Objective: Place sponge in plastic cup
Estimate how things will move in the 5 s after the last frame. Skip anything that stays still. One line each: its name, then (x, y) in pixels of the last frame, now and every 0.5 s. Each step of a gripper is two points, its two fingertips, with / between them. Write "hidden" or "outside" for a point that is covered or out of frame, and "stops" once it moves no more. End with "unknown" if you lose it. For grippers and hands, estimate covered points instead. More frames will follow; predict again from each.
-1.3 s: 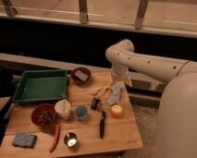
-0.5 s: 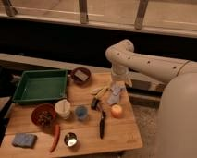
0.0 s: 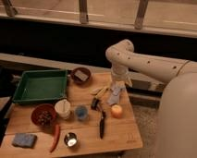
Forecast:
robot's right gripper: (112, 88)/(132, 85) (112, 88)/(132, 85) (112, 88)/(132, 85) (106, 87)/(126, 82) (84, 87)/(102, 78) (63, 94)/(80, 80) (62, 94)/(79, 80) (40, 102)/(56, 86) (27, 115)/(40, 95) (28, 119)/(41, 99) (18, 137)/(28, 114)

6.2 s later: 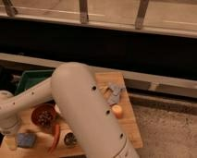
blue sponge: (24, 140) (25, 140) (26, 138) (23, 136) (28, 124) (37, 106) (55, 93) (59, 94) (67, 97) (78, 104) (83, 109)
robot's right gripper: (15, 147)/(23, 125) (18, 149)/(26, 126) (19, 144)/(24, 132) (19, 137)/(19, 135) (15, 127)/(15, 126) (27, 107)/(28, 105) (52, 91)/(53, 90) (56, 91)/(57, 90) (64, 93)/(65, 92) (79, 101)/(80, 100) (82, 106)/(84, 106)

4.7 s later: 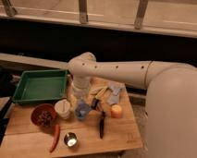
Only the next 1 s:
blue sponge: (83, 107) (84, 111) (82, 111)
robot's right gripper: (81, 103)/(82, 102) (81, 108)/(86, 105) (75, 110)/(89, 103)

